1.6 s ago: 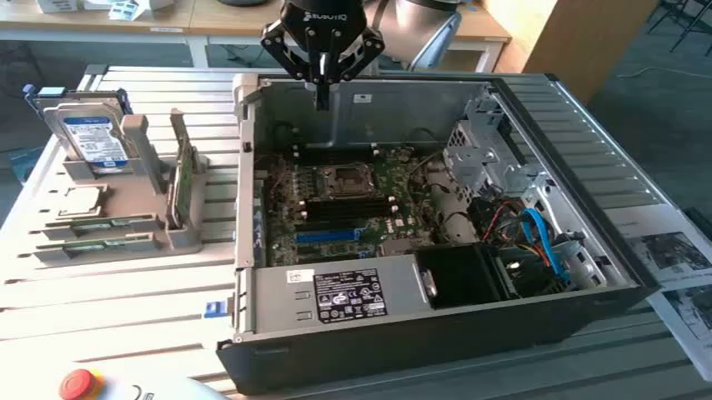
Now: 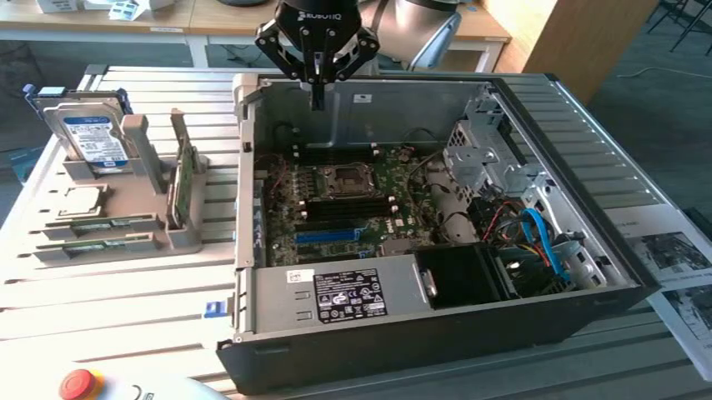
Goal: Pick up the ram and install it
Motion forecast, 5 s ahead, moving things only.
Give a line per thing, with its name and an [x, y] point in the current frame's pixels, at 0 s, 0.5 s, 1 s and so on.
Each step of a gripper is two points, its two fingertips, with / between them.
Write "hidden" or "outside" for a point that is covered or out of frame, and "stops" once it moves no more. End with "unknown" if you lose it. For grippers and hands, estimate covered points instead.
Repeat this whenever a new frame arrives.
gripper: [316, 106]/[316, 106] [310, 106]/[310, 106] [303, 106]/[303, 106] [295, 105]/[294, 105] [287, 104]/[287, 104] [279, 103]/[278, 103] [271, 102]/[270, 102] [263, 101]/[263, 101] [254, 100]/[253, 100] [243, 99]/[243, 99] [231, 99]/[231, 99]

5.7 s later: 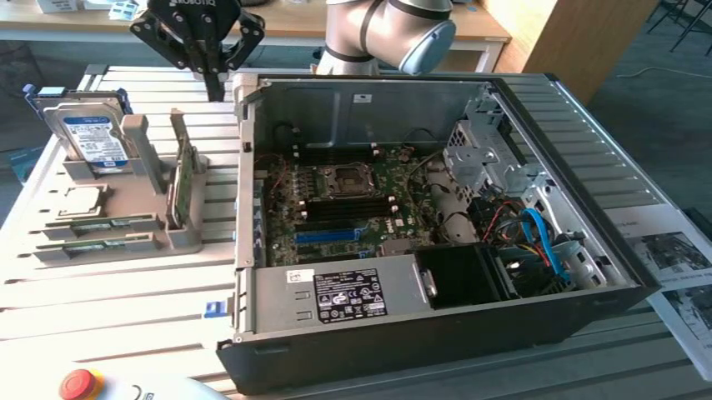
gripper: [215, 98]/[214, 98] [202, 97]/[202, 97] [190, 96]/[189, 96] [176, 96]/[176, 96] [162, 95]/[161, 95] [147, 95]/[147, 95] [131, 94]/[131, 94] [116, 93]/[116, 93] [99, 93]/[99, 93] [83, 92]/[83, 92] [71, 91]/[71, 91]

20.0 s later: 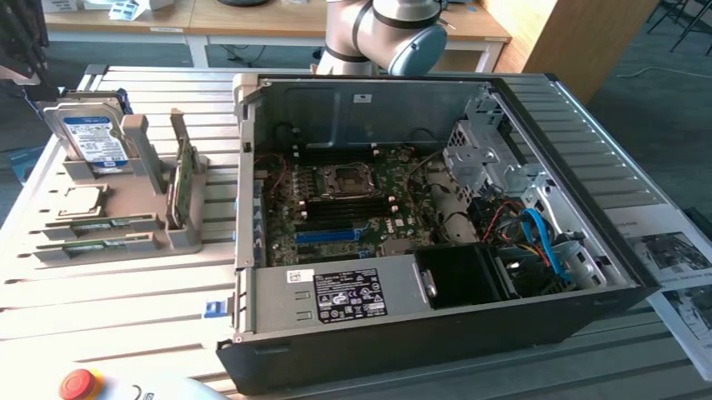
gripper: [51, 101]/[51, 101] [50, 101]/[50, 101] [50, 101]/[50, 101] [50, 101]/[50, 101] [50, 102]/[50, 102] [49, 105]/[49, 105] [47, 107]/[47, 107] [47, 107]/[47, 107] [48, 110]/[48, 110] [50, 113]/[50, 113] [52, 118]/[52, 118]

